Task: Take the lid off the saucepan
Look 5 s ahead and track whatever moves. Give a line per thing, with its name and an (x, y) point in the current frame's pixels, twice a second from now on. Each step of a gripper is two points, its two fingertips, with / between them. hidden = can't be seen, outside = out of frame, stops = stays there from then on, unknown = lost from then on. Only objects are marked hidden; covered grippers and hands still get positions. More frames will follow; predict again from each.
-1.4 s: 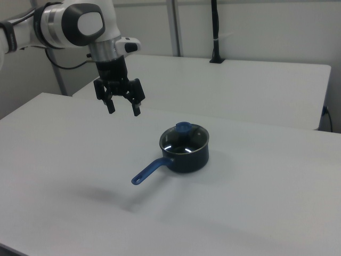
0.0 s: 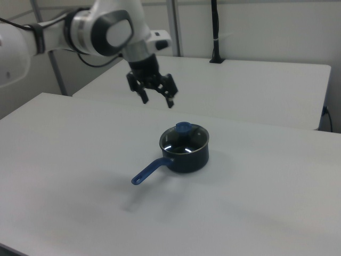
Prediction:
glass lid with blue knob: (184, 138) (184, 138) (184, 138) (184, 138) (184, 137) (185, 132) (176, 126) (153, 117) (134, 122) (117, 131) (104, 139)
gripper: (170, 106)/(147, 102) (192, 122)/(168, 119) (196, 128)/(173, 125) (195, 129)/(174, 127) (192, 128)/(178, 127) (193, 127)/(179, 126) (190, 113)/(176, 112) (161, 104)/(147, 105) (134, 109)/(120, 110) (116, 120)/(103, 121) (110, 131)/(97, 131)

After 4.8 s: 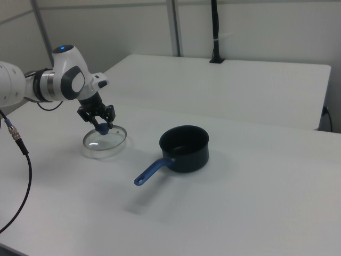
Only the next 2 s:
gripper: (111, 127)/(99, 128) (109, 132)/(97, 132) (112, 131)/(93, 131) (120, 120)/(102, 119) (131, 111)/(111, 107)

